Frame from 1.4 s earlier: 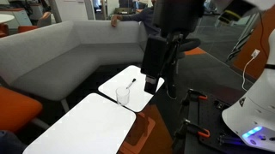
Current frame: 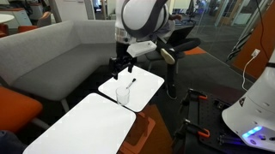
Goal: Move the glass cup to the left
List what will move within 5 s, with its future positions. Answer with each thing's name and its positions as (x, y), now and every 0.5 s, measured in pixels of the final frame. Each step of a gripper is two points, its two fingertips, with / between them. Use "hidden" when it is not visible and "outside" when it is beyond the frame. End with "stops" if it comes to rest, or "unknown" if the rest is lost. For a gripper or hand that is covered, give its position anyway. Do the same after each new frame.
clear glass cup: (123, 96) (123, 96) (123, 96) (123, 96) (122, 96) (122, 97) (111, 97) (100, 99) (95, 111) (91, 122) (91, 127)
gripper: (129, 72)/(116, 78) (122, 85)/(112, 94) (119, 92)/(109, 101) (120, 95)/(110, 102) (119, 99)/(116, 101) (119, 99)/(118, 100) (107, 99)/(106, 100) (95, 104)/(94, 105) (88, 116)/(87, 117) (84, 129)/(83, 130) (86, 134)/(84, 135)

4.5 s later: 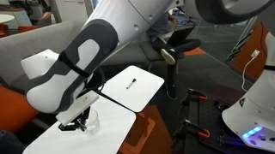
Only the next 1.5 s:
gripper: (84, 128)/(83, 129) (86, 134)/(84, 135) (82, 127)/(70, 135) (85, 104)/(59, 113)

